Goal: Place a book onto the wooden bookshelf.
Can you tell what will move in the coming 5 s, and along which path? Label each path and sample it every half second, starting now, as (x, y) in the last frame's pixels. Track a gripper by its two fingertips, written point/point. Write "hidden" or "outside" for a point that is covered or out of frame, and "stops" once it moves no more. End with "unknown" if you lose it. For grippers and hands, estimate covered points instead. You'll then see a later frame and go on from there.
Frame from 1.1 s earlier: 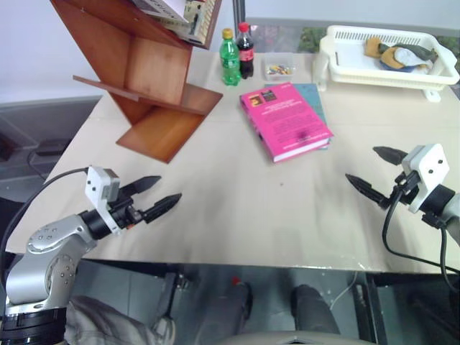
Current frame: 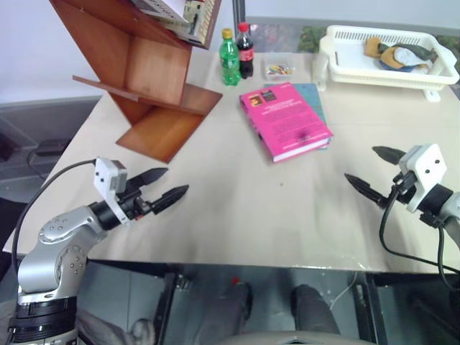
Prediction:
pink hardcover book: (285, 121) (285, 121) (285, 121) (287, 120) (287, 119) (280, 106) (262, 76) (239, 78) (133, 81) (123, 84) (118, 87)
left gripper: (168, 169)/(189, 185) (206, 156)/(216, 172) (251, 139)/(246, 154) (281, 131)/(269, 148) (283, 133)/(276, 149) (269, 132)/(266, 141) (244, 121)/(239, 126) (183, 110)/(177, 91) (89, 79)/(83, 60) (64, 91)/(45, 59) (64, 105)/(36, 65)
right gripper: (372, 147)/(344, 173) (360, 155)/(332, 182) (347, 165)/(319, 194) (341, 174)/(312, 204) (347, 176)/(315, 206) (350, 175)/(317, 205) (346, 169)/(316, 199) (342, 158)/(314, 190) (333, 152)/(308, 185) (330, 148)/(305, 182) (329, 145)/(303, 179)

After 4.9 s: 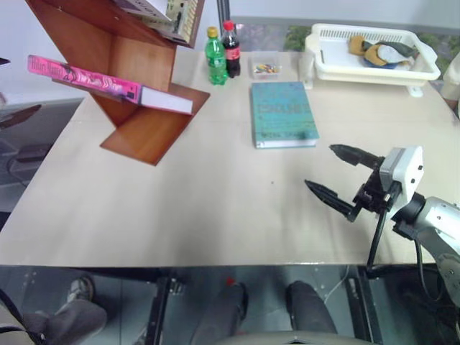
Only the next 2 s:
pink hardcover book: (115, 87) (128, 86) (124, 83) stops
left gripper: (42, 106)/(11, 61) (154, 102)/(137, 81) (188, 70)/(178, 69) (218, 124)/(215, 124) (157, 175)/(175, 189)
right gripper: (329, 147)/(304, 180) (327, 138)/(301, 175) (327, 130)/(299, 169) (328, 131)/(300, 168) (367, 174)/(341, 203)

